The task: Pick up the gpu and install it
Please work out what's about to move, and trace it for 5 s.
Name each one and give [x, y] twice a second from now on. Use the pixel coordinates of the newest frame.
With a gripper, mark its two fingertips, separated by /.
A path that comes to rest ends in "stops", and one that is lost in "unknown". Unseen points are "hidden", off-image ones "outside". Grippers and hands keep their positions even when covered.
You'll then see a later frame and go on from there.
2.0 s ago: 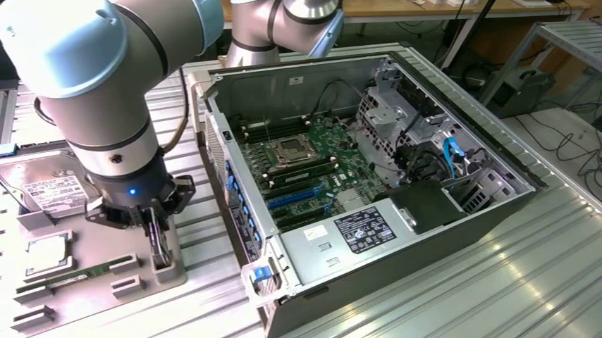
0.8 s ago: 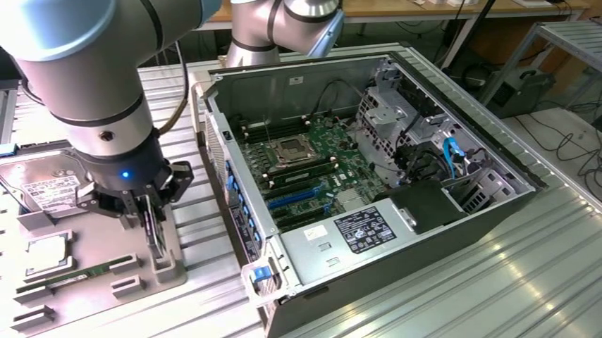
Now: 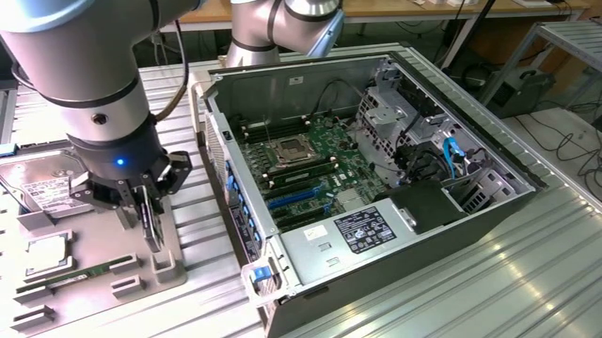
graphics card with fan: [149, 214] [147, 208] [145, 203] [143, 197] [140, 190] [137, 185] [136, 179] [133, 172] [130, 164] [127, 155] [123, 146]
gripper: [158, 210]/[144, 213] [156, 205]/[142, 209] [155, 200]/[140, 204] [152, 194]/[137, 198] [150, 187]/[134, 191] [148, 183]/[133, 187] [147, 179]/[131, 183] [144, 171]/[128, 175] [142, 163]/[125, 167] [139, 155]/[121, 159] [135, 143]/[117, 147]

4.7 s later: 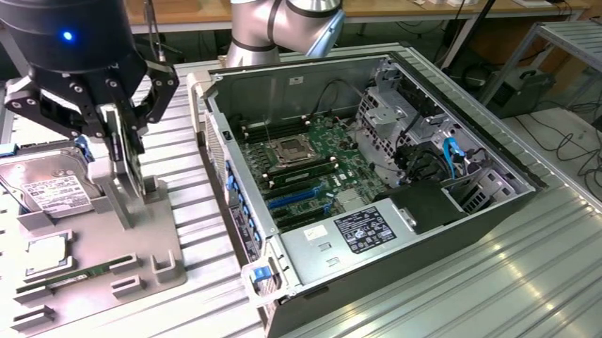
graphics card with fan: [124, 149] [122, 143] [120, 139] [118, 132] [119, 132] [123, 131] [131, 129] [137, 128] [143, 127] [150, 126] [158, 124]
gripper: [137, 150]/[119, 154] [135, 142]/[116, 146] [134, 141]/[115, 145] [132, 135]/[113, 139] [132, 134]/[113, 138] [137, 134]/[118, 137] [145, 132]/[126, 136] [151, 131]/[132, 135] [157, 130]/[139, 134] [162, 129]/[144, 133] [167, 128]/[149, 132]

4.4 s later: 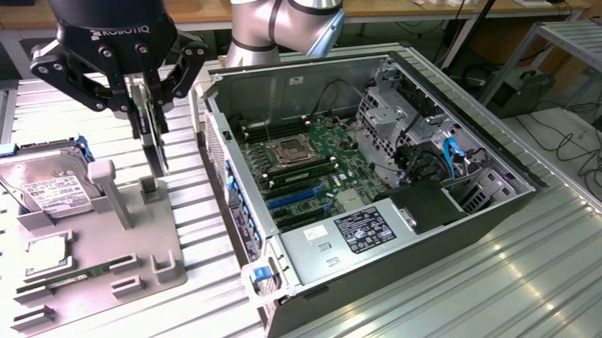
graphics card with fan: [149, 126] [156, 124] [164, 123] [172, 122] [180, 120] [205, 116] [235, 110] [264, 105] [294, 100] [315, 96] [324, 95]
gripper: [161, 129]/[143, 133] [166, 128]/[148, 132] [174, 127]/[156, 131] [181, 126]/[164, 129] [187, 125]/[170, 128] [196, 123]/[179, 127] [238, 116]/[223, 119] [263, 111]/[249, 114] [293, 106]/[280, 109] [318, 102]/[305, 104] [325, 100]/[313, 103]

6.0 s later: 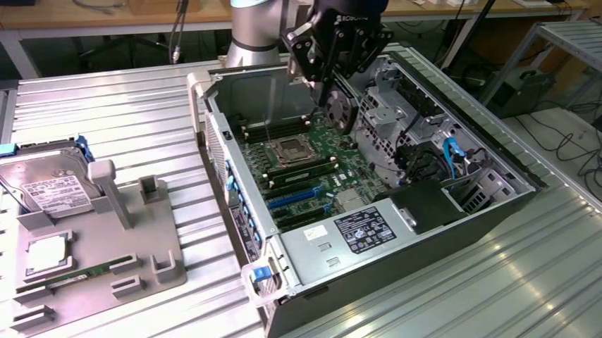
graphics card with fan: [331, 94] [335, 93] [340, 92] [342, 91] [345, 91] [348, 90] [350, 89] [353, 88] [355, 88] stops
gripper: [331, 99]/[319, 102] [337, 98]/[325, 101] [340, 98]/[328, 100] [342, 97]/[331, 100] [345, 97]/[334, 99] [348, 97]/[336, 99] [350, 96]/[339, 98] [353, 96]/[342, 98] [355, 95]/[344, 97] stops

